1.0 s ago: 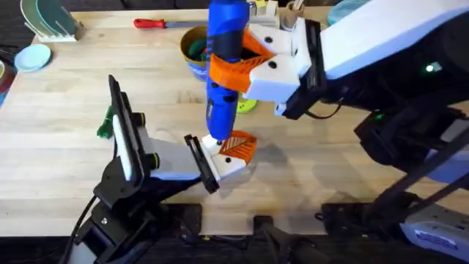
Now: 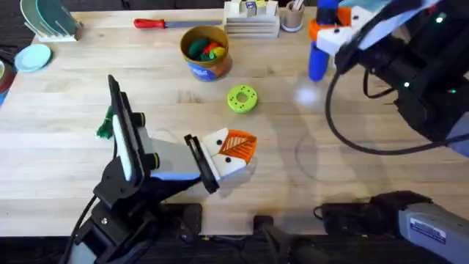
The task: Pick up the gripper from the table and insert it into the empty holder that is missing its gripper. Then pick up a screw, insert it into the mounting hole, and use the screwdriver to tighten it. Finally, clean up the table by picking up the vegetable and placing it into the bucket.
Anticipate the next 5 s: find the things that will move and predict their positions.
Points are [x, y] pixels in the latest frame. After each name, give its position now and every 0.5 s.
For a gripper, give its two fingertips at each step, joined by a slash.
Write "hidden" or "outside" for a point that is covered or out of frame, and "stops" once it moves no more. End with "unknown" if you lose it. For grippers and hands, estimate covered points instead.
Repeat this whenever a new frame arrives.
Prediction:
blue electric screwdriver: [323, 32] hidden [321, 63] [321, 63] [321, 63] hidden hidden hidden hidden [321, 63] [321, 63]
green toy vegetable bundle: [108, 122] [108, 122] [108, 122] [108, 122] [108, 122] hidden hidden [108, 122] [108, 122] [108, 122] [112, 105]
left gripper: [255, 136]/[257, 139] [255, 136]/[257, 139] [255, 136]/[257, 139] [248, 126]/[264, 150] [217, 108]/[251, 137] [171, 99]/[217, 109] [124, 101]/[177, 93] [86, 116]/[132, 102] [82, 117]/[120, 107] [97, 121]/[115, 116] [106, 105]/[116, 102]
right gripper: [309, 29]/[322, 19] [326, 70]/[331, 57] [317, 69]/[321, 54] [303, 84]/[328, 54] [289, 86]/[329, 50] [281, 75]/[321, 43] [276, 69]/[314, 39] [276, 71]/[314, 39] [277, 76]/[313, 39] stops

